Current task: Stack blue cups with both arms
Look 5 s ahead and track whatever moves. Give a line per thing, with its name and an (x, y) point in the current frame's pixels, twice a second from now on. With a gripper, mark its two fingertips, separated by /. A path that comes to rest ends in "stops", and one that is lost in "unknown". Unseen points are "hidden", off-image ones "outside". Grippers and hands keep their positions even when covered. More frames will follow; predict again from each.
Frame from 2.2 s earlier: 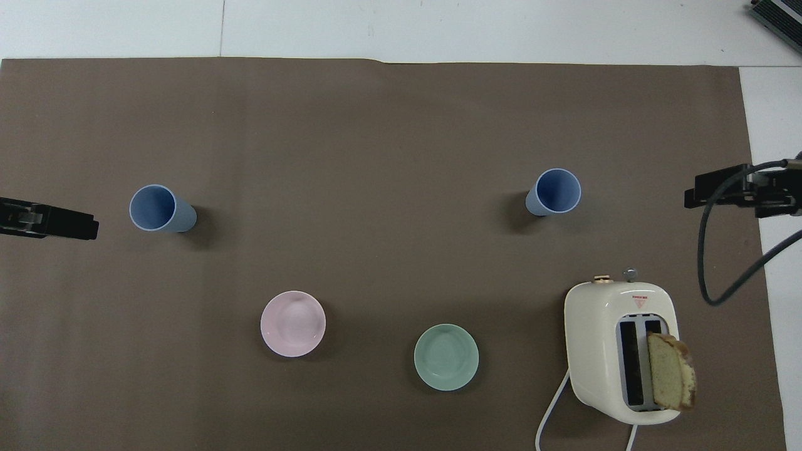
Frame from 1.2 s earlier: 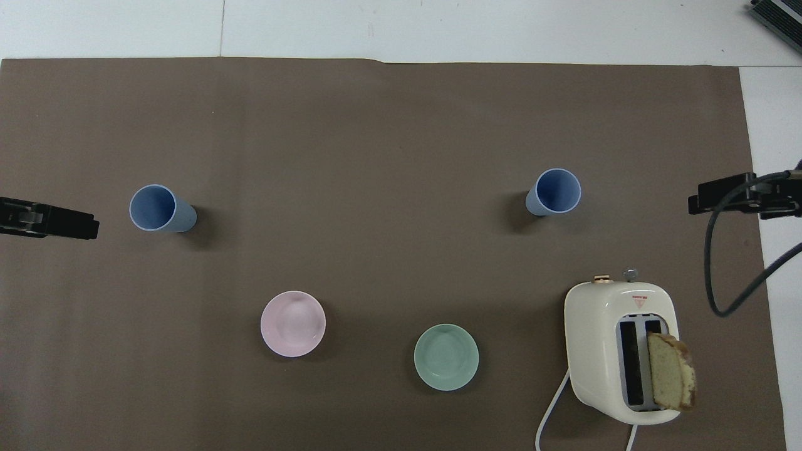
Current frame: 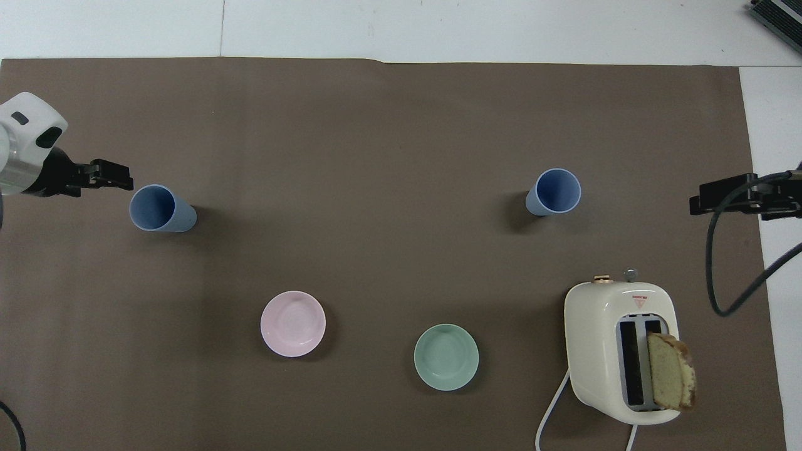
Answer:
blue cup: (162, 209) (162, 209) (164, 209) (164, 198) (185, 187) (284, 196) (355, 207) (368, 208) stops
robot's left gripper: (126, 184)/(75, 191) (153, 204)/(107, 214) (153, 215)/(125, 221) (142, 199)/(140, 200) (145, 185)/(143, 185) (260, 199)/(257, 200) (345, 212)/(343, 212) (349, 210)/(347, 210) (354, 210)/(349, 211) (332, 191)/(287, 196) (251, 194)/(195, 193)
robot's right gripper: (763, 211)/(695, 206) (763, 211)/(695, 207) (762, 213)/(695, 208) (762, 213)/(695, 208) (762, 213)/(695, 208) (762, 213)/(695, 208) (762, 213)/(695, 208) (762, 213)/(695, 208) (762, 213)/(695, 208) (761, 213)/(694, 209) (725, 208)/(663, 204)

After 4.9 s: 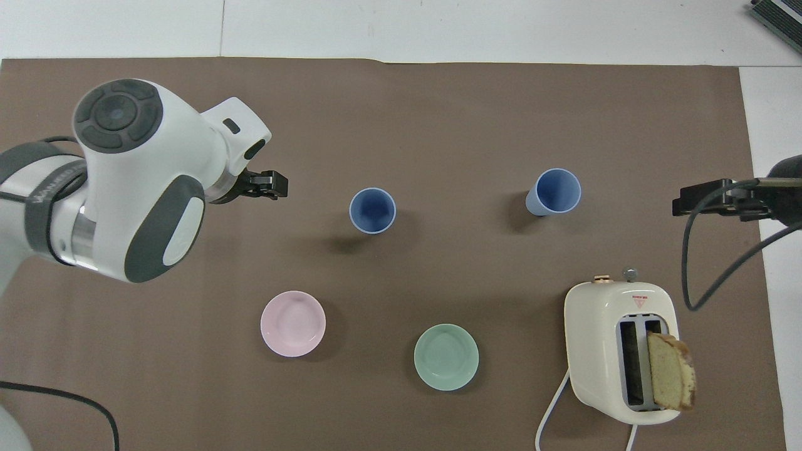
blue cup: (553, 193) (553, 193) (553, 193) (553, 193) (553, 195) (557, 196) (562, 183) (505, 178) (414, 202) (374, 217) (376, 212)
robot's left gripper: (270, 192)/(215, 191) (196, 205)/(134, 200) (134, 223)/(65, 215) (93, 245)/(14, 236) (73, 245)/outside (78, 238)/(0, 233) stops
robot's right gripper: (741, 212)/(677, 208) (656, 192)/(604, 190) (623, 184)/(577, 182) (605, 201)/(561, 200) (590, 202)/(570, 203) (583, 191)/(580, 191) (572, 173)/(569, 172) (482, 190)/(479, 189) (431, 207)/(427, 207) (407, 219)/(404, 219) (405, 213)/(402, 213)

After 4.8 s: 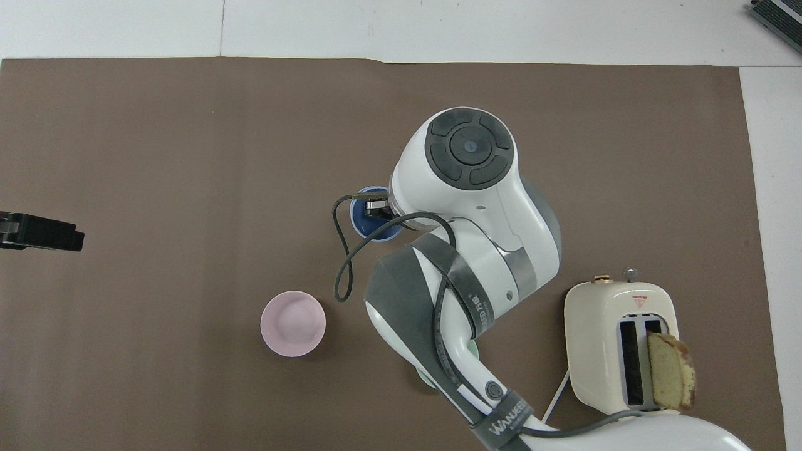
robot's right gripper: (406, 216)/(403, 216) (404, 211)/(401, 211) (403, 210)/(400, 210) (404, 208)/(401, 208) (410, 200)/(407, 200) (404, 203)/(401, 203) (404, 207)/(401, 207) (412, 208)/(393, 208) (422, 207)/(394, 206) (520, 185)/(466, 190) (641, 172)/(579, 177)

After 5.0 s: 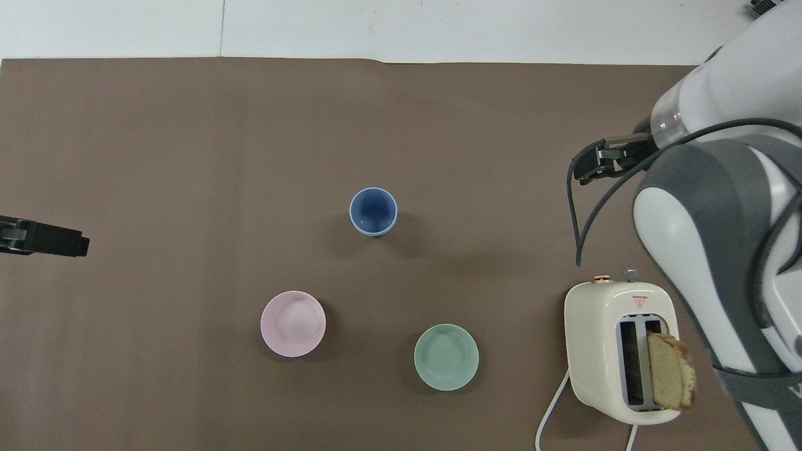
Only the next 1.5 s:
robot's right gripper: (646, 173)/(583, 177) (704, 184)/(634, 190) (753, 192)/(679, 197) (759, 195)/(684, 200)

